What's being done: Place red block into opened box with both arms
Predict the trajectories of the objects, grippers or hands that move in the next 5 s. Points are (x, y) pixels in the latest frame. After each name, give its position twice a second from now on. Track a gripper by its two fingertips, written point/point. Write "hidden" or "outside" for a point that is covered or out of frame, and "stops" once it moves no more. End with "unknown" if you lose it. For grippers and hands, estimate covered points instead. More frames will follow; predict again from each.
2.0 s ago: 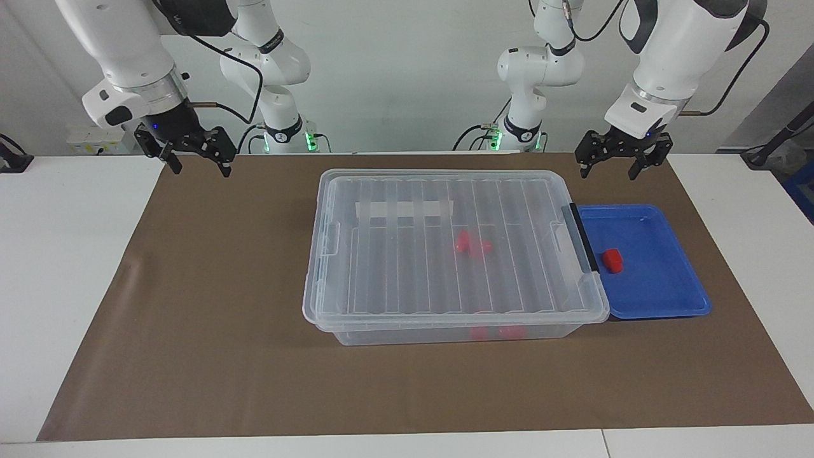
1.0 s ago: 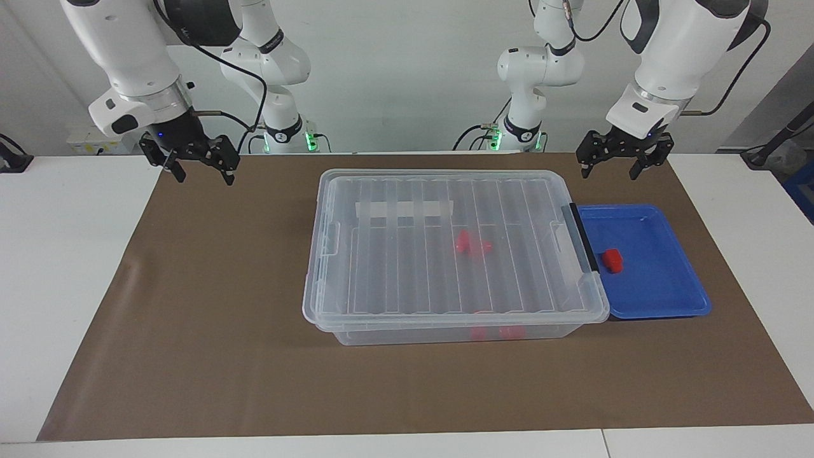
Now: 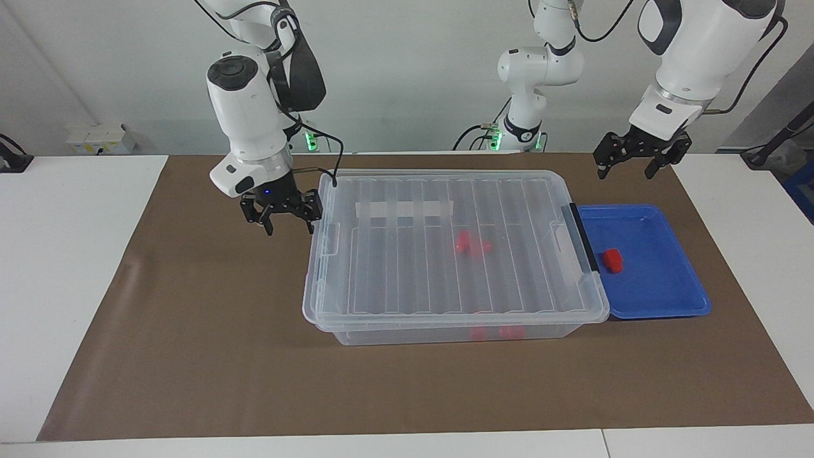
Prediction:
clear plastic lid: (452, 246) (452, 246) (446, 246) (425, 246) (399, 246) (366, 247) (352, 247) (342, 247) stops
robot's left gripper: (605, 175)/(649, 174) (610, 175)/(653, 173) (640, 174)/(681, 169) (640, 174)/(682, 168) (633, 176)/(675, 171) (650, 200)/(689, 193) (626, 233)/(661, 226) (626, 250)/(658, 242) (609, 258)/(639, 251) (604, 261)/(629, 255) (610, 259)/(622, 256)
robot's right gripper: (277, 237)/(315, 236) (286, 247)/(323, 245) (277, 249)/(314, 248) (252, 253)/(291, 251) (222, 254)/(261, 252) (194, 255)/(234, 252) (174, 255)/(215, 250) (172, 255)/(213, 250) (175, 241)/(218, 238) (189, 204)/(235, 204) (180, 170)/(227, 173)

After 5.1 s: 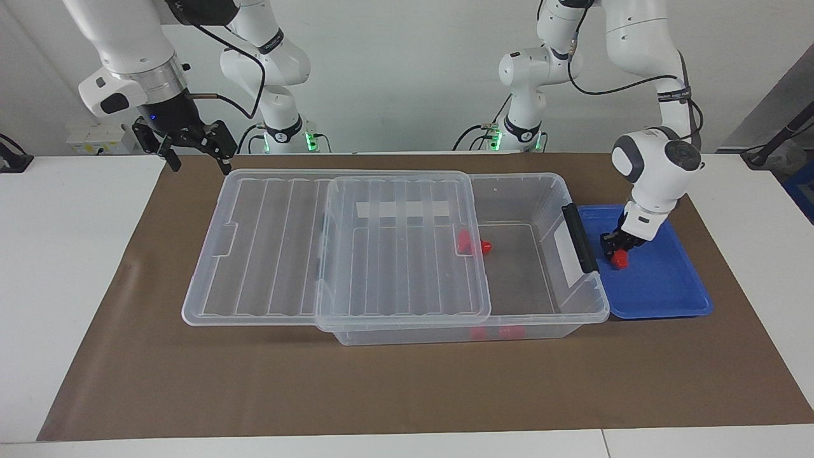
red block: (619, 258) (647, 230) (625, 224) (584, 223) (556, 237) (546, 249) (533, 256) (524, 268) (521, 275) stops
robot's left gripper: (611, 255)/(623, 253) (637, 226)/(650, 223) (596, 221)/(609, 216) (563, 222)/(575, 215) (543, 238)/(554, 232) (534, 251)/(545, 245) (519, 260)/(529, 254) (511, 274)/(522, 269) stops

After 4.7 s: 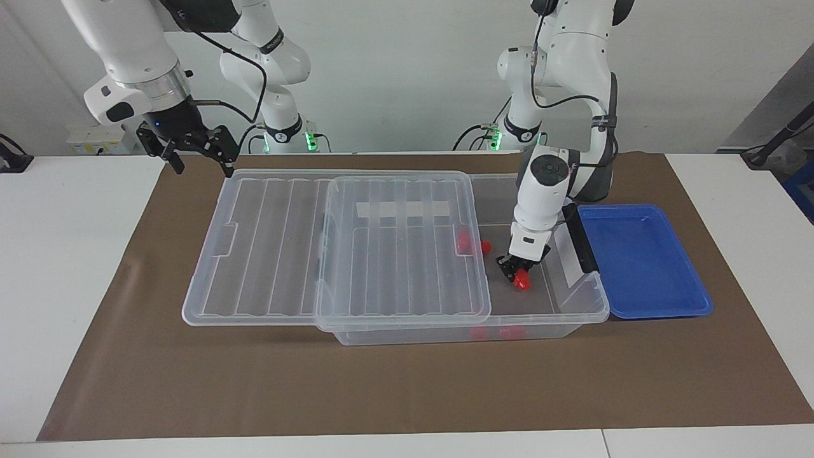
clear plastic lid: (342, 247) (342, 247) (342, 247) (342, 247) (342, 247) (342, 247) (342, 247) (342, 247) (342, 247) (352, 247) (375, 246)
robot's left gripper: (512, 280)/(523, 275) (510, 281)/(526, 274) (507, 281)/(535, 268) (516, 269)/(546, 255) (527, 250)/(558, 234) (534, 237)/(567, 220) (568, 215)/(604, 201) (608, 210)/(647, 201) (619, 209)/(659, 202) (623, 189)/(664, 182) (623, 186)/(663, 179)
robot's right gripper: (183, 170)/(229, 174) (183, 170)/(229, 174) (183, 170)/(229, 174) (184, 170)/(230, 174) (184, 170)/(230, 174) (177, 181)/(222, 185) (180, 215)/(190, 216) (179, 251)/(179, 251) (187, 263)/(188, 264) (202, 265)/(202, 265) (234, 263)/(234, 263)

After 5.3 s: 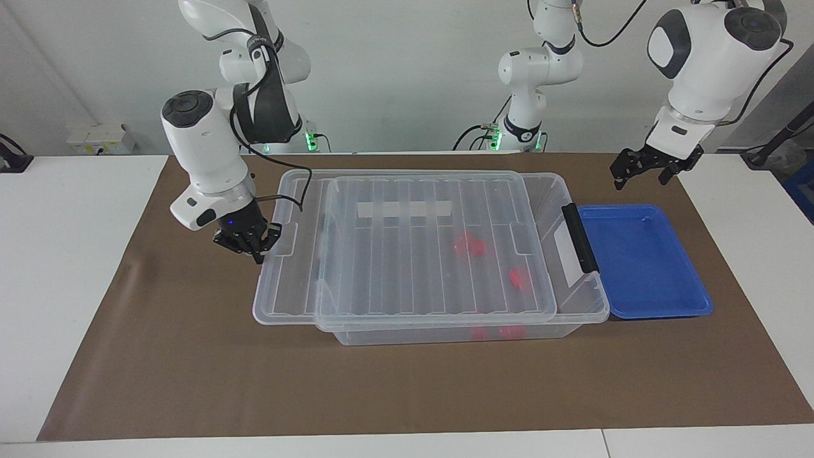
clear plastic lid: (406, 246) (430, 246) (436, 246) (454, 246) stops
robot's left gripper: (622, 185)/(663, 180) (621, 185)/(663, 181) (609, 185)/(649, 183) (604, 184)/(643, 183) (605, 182)/(644, 181) (602, 182)/(641, 181) (613, 181)/(653, 180) stops
robot's right gripper: (260, 261)/(260, 261) (285, 256)/(286, 256) (295, 254)/(295, 254) (311, 250)/(311, 250) (310, 250)/(310, 250) (272, 237)/(272, 237) (227, 212)/(227, 212) (197, 186)/(223, 186) (180, 169)/(226, 173) (187, 157)/(231, 163) (187, 157)/(232, 163)

